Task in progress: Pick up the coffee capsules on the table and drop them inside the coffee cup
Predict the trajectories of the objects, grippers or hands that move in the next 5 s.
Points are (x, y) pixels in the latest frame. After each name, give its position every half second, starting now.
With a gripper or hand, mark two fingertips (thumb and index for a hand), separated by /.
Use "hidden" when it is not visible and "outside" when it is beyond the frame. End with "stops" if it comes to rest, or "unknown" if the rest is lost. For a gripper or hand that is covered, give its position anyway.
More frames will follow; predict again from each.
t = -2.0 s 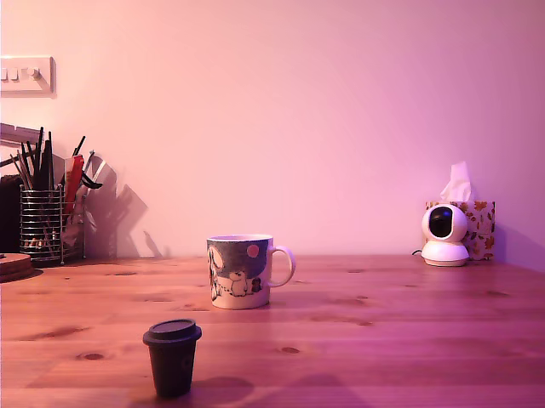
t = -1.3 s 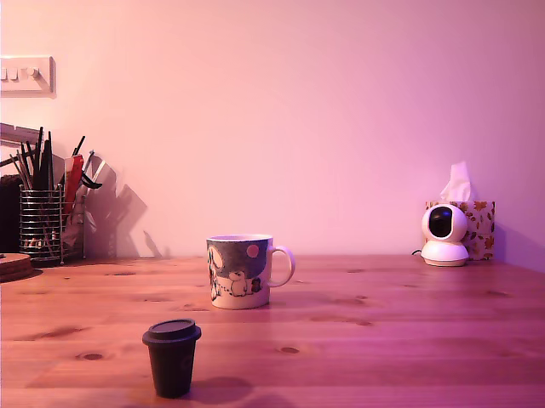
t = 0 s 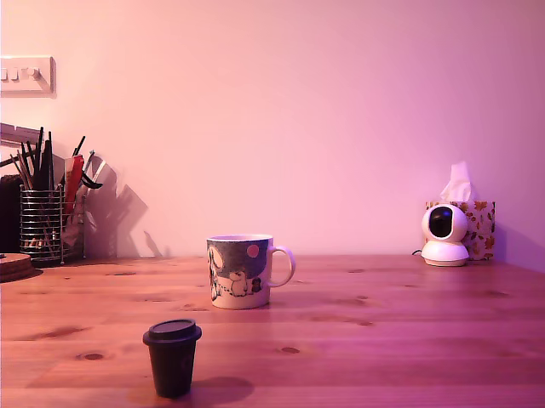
gripper: outside outside (20, 154)/outside (59, 204)/(31, 219) (98, 244)/(78, 262) (118, 296)/(99, 315) (111, 334)/(89, 354) (116, 339)/(92, 355) (129, 355)/(107, 377) (143, 373)/(123, 400) (166, 366)/(152, 392)

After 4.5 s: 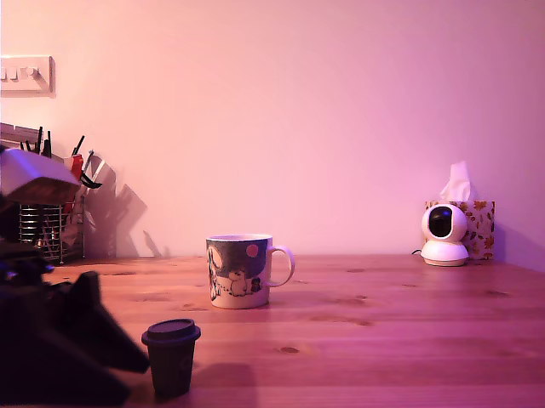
black lidded coffee capsule: (172, 357) (174, 357) (175, 356) (177, 356) (181, 354) (181, 354) (182, 348) (185, 333) (194, 241) (198, 212) (216, 160)
gripper: (143, 373)/(123, 400) (166, 366)/(152, 392) (189, 344)/(178, 368) (208, 359)/(198, 383) (211, 363)/(203, 384) (207, 372)/(199, 391) (206, 377)/(201, 388) (213, 361)/(208, 371) (219, 261)/(216, 266) (216, 237)/(218, 238) (228, 168)/(236, 165)

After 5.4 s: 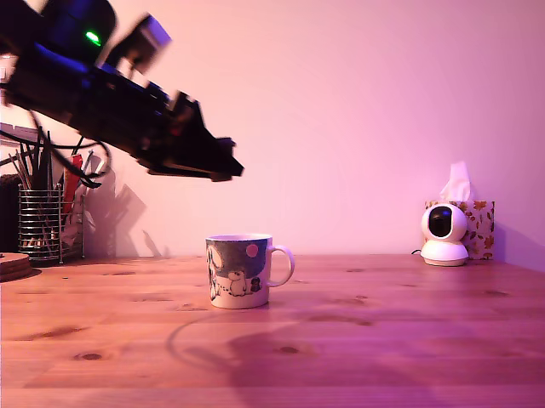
black lidded coffee capsule: (221, 159) (238, 160) (234, 183) (230, 198) (227, 201) (227, 200) hidden hidden hidden hidden hidden
brown coffee capsule: hidden hidden (307, 357) (310, 356) (315, 354) stops
gripper: (233, 175)/(243, 171) (248, 177)/(258, 173) (243, 193)/(253, 191) (235, 218)/(246, 216) (236, 214)/(246, 212) (232, 210)/(247, 208) (234, 206)/(253, 204) (238, 219)/(250, 217) (235, 142)/(235, 142) (234, 173)/(234, 173) (234, 190)/(234, 190)

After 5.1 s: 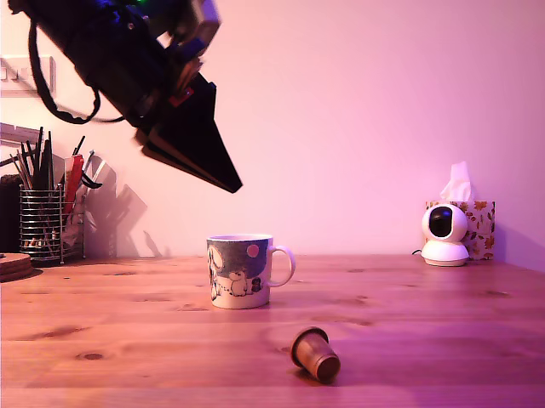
gripper: (237, 190)/(237, 190) (236, 202)/(236, 202) (264, 208)/(264, 208) (292, 254)/(292, 254) (312, 256)/(302, 265) (344, 240)/(305, 280) (338, 285)/(297, 324) (362, 316)/(322, 354) (352, 344)/(310, 381) (353, 344)/(312, 381) (349, 352)/(314, 384)

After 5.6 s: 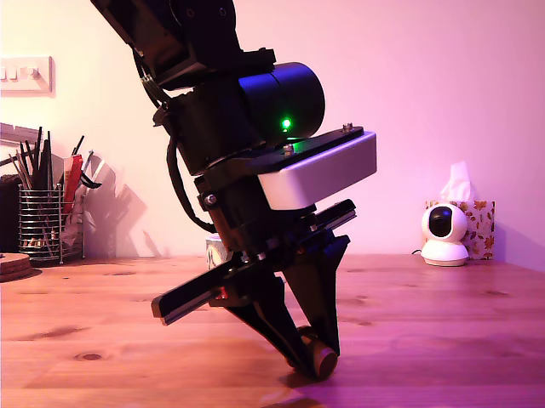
brown coffee capsule: (313, 353) (309, 346) (306, 306) (282, 264) (259, 222) (236, 180) (233, 193) (230, 206) (228, 216) hidden hidden
gripper: (336, 361)/(318, 377) (330, 355)/(313, 370) (327, 315)/(315, 329) (292, 232)/(290, 242) (269, 191)/(273, 198) (246, 178)/(255, 179) (243, 180)/(253, 178) (238, 197)/(248, 195) (236, 218)/(246, 217) (236, 218)/(246, 216) (228, 218)/(252, 215)

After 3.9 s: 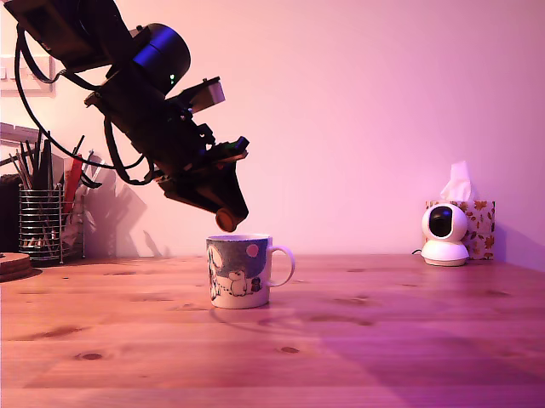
blue lidded coffee capsule: hidden hidden hidden hidden hidden hidden hidden (199, 290) (141, 329) (135, 323) (135, 323)
human hand: outside outside outside outside outside outside outside (170, 295)/(198, 317) (146, 302)/(182, 321) (169, 236)/(221, 274) outside
gripper: (236, 217)/(247, 216) (236, 218)/(246, 216) (231, 218)/(249, 216) (226, 219)/(255, 215) (228, 225)/(239, 224) (232, 198)/(232, 198) (224, 179)/(225, 179) (159, 203)/(160, 203) (93, 257)/(93, 257) (64, 244)/(64, 244) (55, 166)/(55, 166)

